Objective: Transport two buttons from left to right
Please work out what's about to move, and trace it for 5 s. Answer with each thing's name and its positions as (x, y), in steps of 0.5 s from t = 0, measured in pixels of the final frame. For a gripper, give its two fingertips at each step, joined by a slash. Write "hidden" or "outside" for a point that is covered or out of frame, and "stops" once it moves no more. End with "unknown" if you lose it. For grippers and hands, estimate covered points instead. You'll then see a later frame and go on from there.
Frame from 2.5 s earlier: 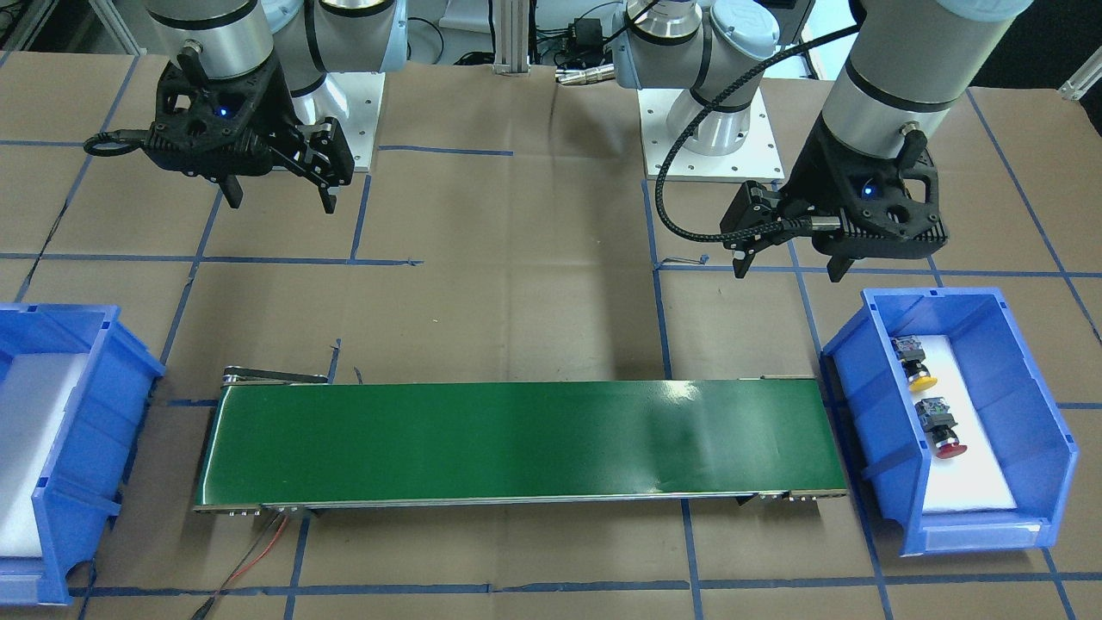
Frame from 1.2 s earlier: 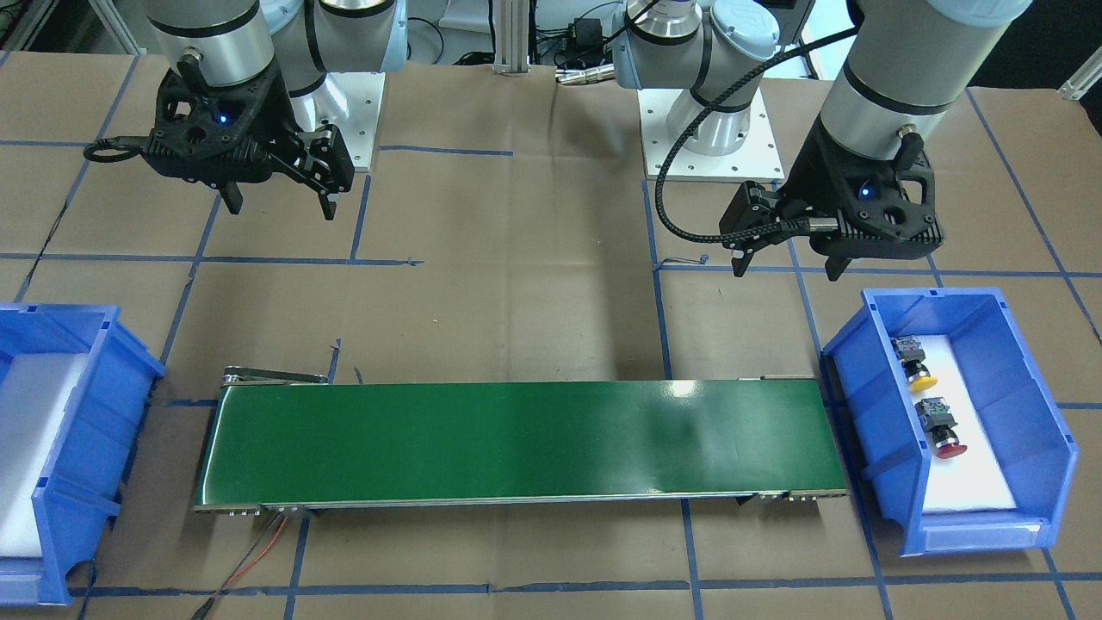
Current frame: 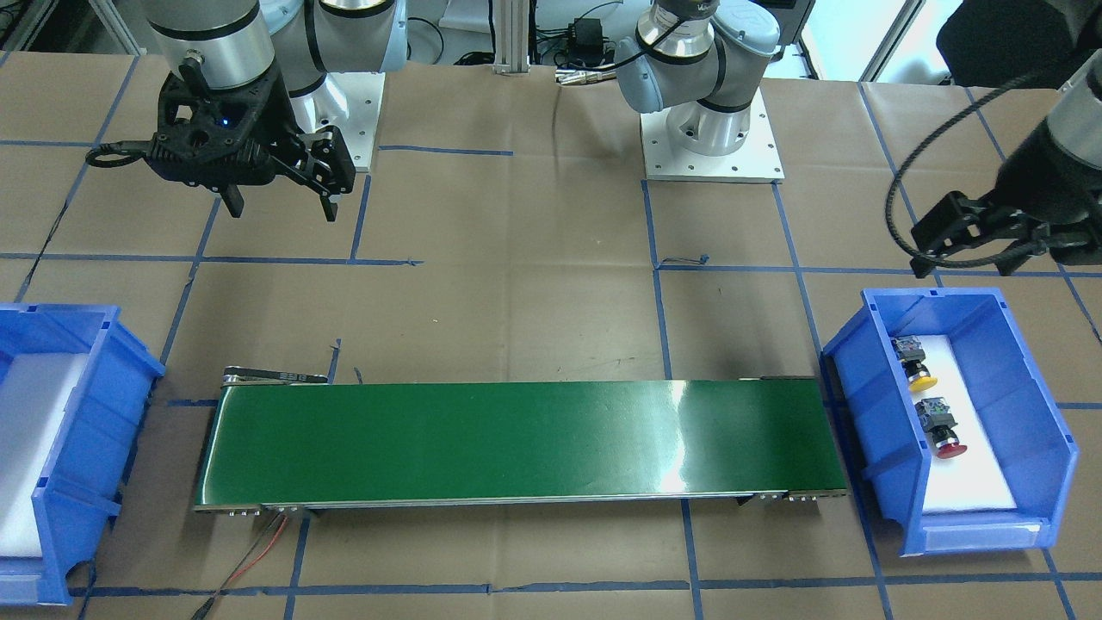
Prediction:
robot's left gripper: (1045, 265)/(972, 268) (1089, 266)/(1022, 266) (1075, 283)/(1006, 280) (1050, 327)/(982, 323) (1013, 349)/(949, 346) (984, 365)/(923, 363) (952, 368)/(894, 369) (932, 366)/(877, 367) (923, 368)/(884, 369) (920, 370)/(896, 370) (939, 367)/(914, 368)

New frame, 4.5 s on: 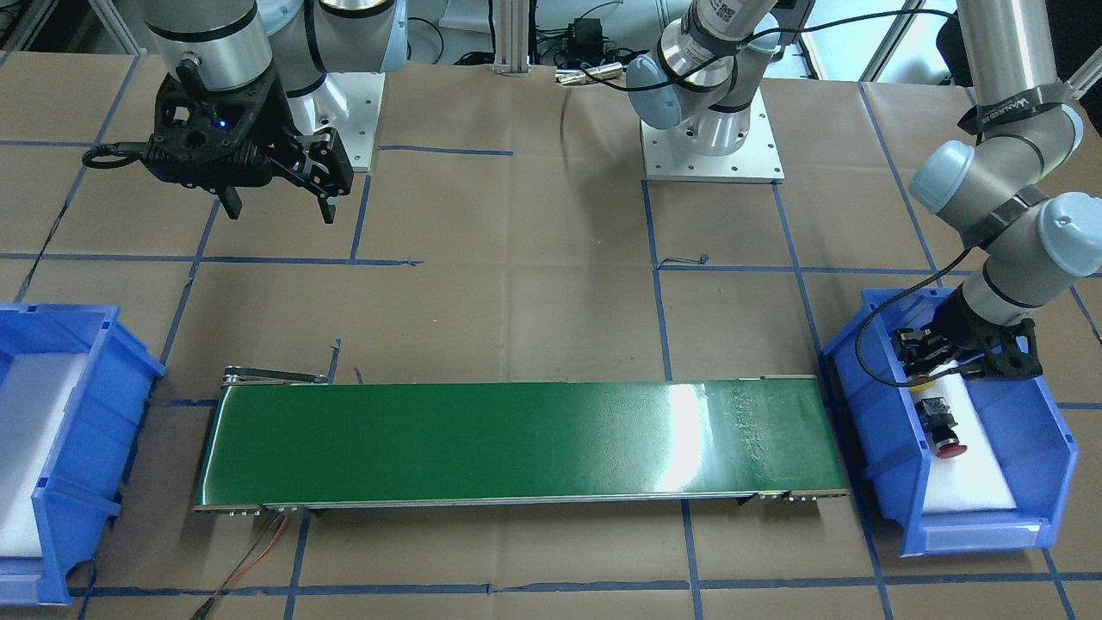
yellow push button: (916, 360) (930, 357) (964, 346) (999, 335) (981, 344) (887, 380) (794, 417) (779, 425) (763, 429) (745, 429) (730, 429)
robot's left gripper: (920, 370)/(896, 370) (938, 367)/(914, 368) (1000, 339)/(972, 340) (1049, 318)/(1019, 318) (987, 348)/(955, 347) (869, 391)/(837, 390) (804, 420)/(774, 419) (785, 432)/(757, 430) (801, 432)/(748, 428) (836, 420)/(765, 416) (872, 368)/(793, 363)

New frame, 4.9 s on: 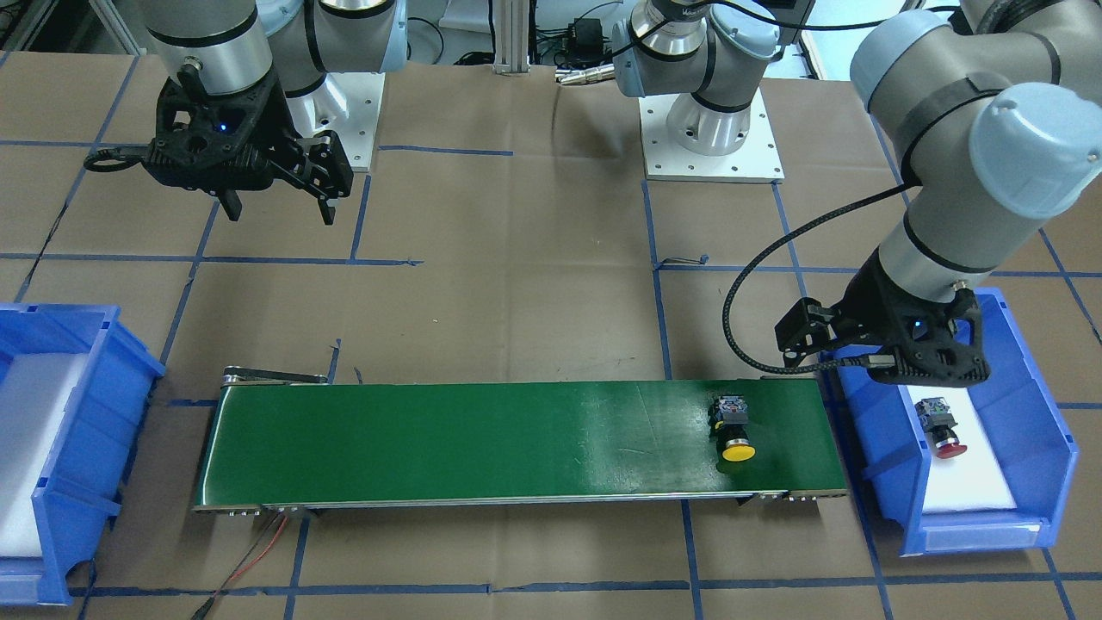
yellow push button: (732, 429) (717, 429) (702, 429) (687, 429) (670, 431) (654, 431) (638, 431) (622, 431) (606, 431) (589, 431) (573, 432)
red push button: (940, 425) (940, 425) (940, 425) (940, 425) (940, 425) (940, 425) (940, 425) (951, 423) (984, 402) (998, 383) (978, 377)
robot's left gripper: (868, 371)/(790, 366) (947, 364)/(870, 363) (1029, 365)/(957, 364) (1031, 388)/(964, 388) (992, 413)/(929, 414) (972, 426)/(911, 427) (963, 429)/(913, 430) (956, 430)/(928, 431) (986, 412)/(957, 413) (1037, 370)/(1005, 371) (994, 379)/(960, 380)

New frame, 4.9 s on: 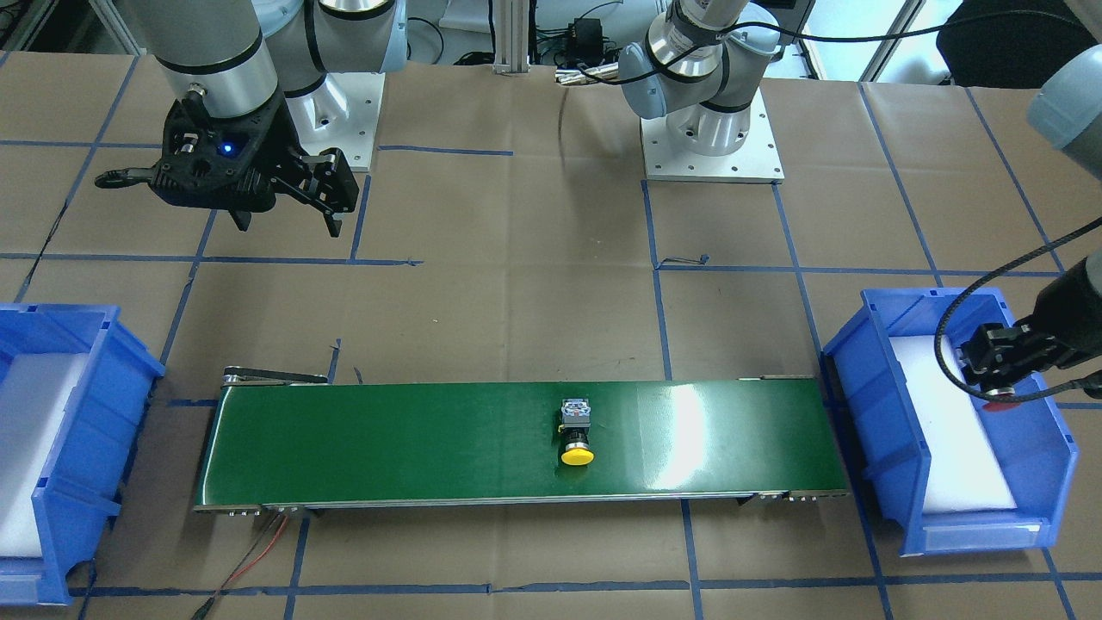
yellow push button: (575, 432) (559, 432) (542, 432) (525, 432) (508, 433) (492, 433) (476, 434) (458, 434) (439, 434) (420, 434) (405, 435)
red push button: (990, 375) (882, 393) (816, 408) (793, 421) (773, 429) (761, 429) (749, 429) (733, 429) (715, 429) (698, 429) (685, 430)
robot's left gripper: (1004, 377)/(970, 377) (895, 398)/(861, 398) (817, 410)/(785, 411) (797, 424)/(767, 424) (793, 427)/(763, 426) (825, 429)/(760, 428) (849, 375)/(776, 376) (820, 281)/(742, 281) (812, 254)/(733, 254) stops

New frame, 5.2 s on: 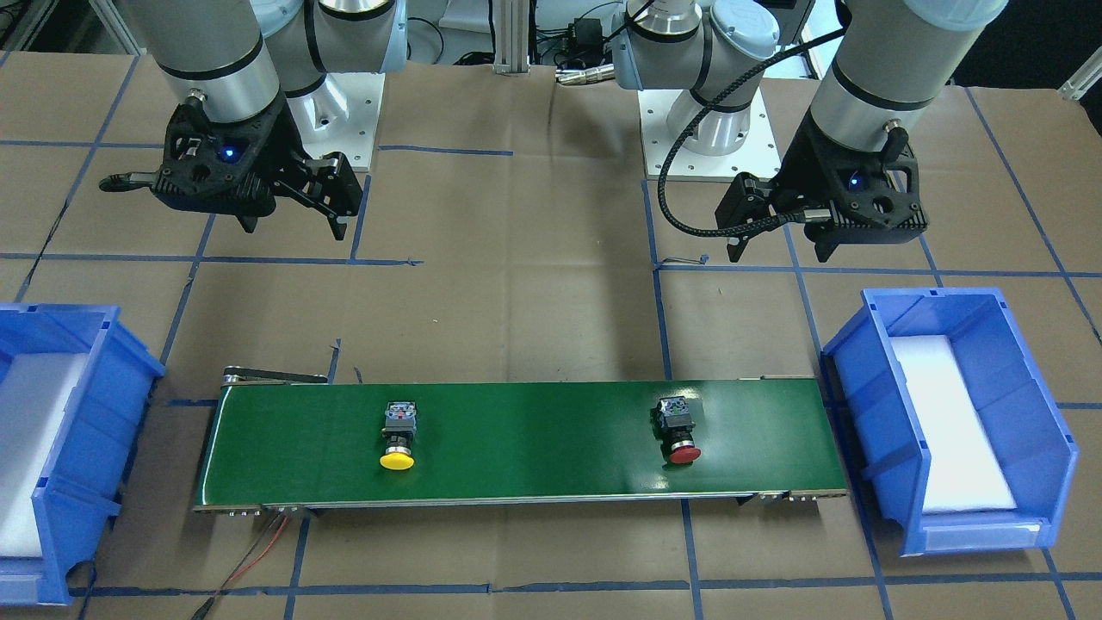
yellow push button: (398, 436) (376, 436) (358, 436) (340, 436) (321, 433) (300, 426) (280, 419) hidden hidden (2, 398) (18, 399)
red push button: (678, 431) (657, 431) (640, 431) (624, 431) (607, 431) (589, 431) (570, 432) (553, 432) (537, 433) (520, 434) (507, 434)
robot's right gripper: (339, 236)/(257, 228) (343, 256)/(261, 250) (351, 343)/(271, 339) (330, 421)/(252, 414) (341, 449)/(269, 442) (342, 440)/(292, 436) (317, 418)/(287, 417) (139, 399)/(103, 398) outside outside (48, 397)/(18, 395)

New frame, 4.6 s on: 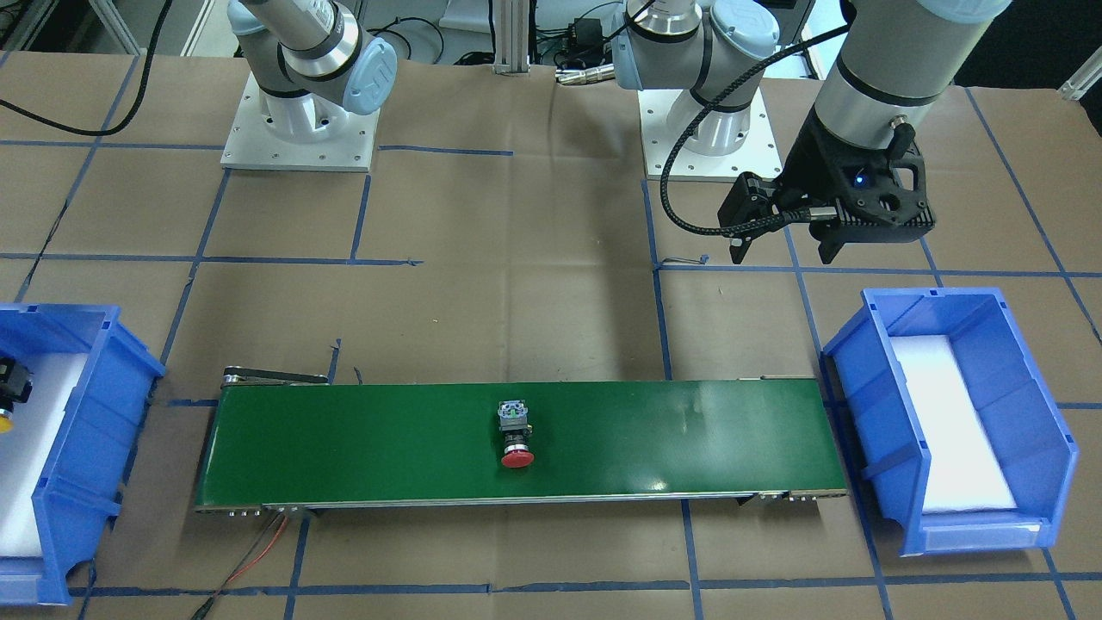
yellow push button: (2, 398) (23, 400) (29, 408) (34, 415) stops
red push button: (515, 434) (503, 434) (484, 434) (465, 434) (452, 434) (431, 435) (411, 436) (393, 436) (377, 436) (360, 436) (344, 437)
robot's right gripper: (15, 396)/outside (59, 396)/(29, 393) (53, 412)/(21, 408) (47, 415)/outside (3, 432)/outside (154, 436)/(59, 430) (293, 434)/(206, 424) (326, 428)/(242, 420) (357, 427)/(281, 421) (364, 433)/(291, 428) (371, 432)/(302, 427)

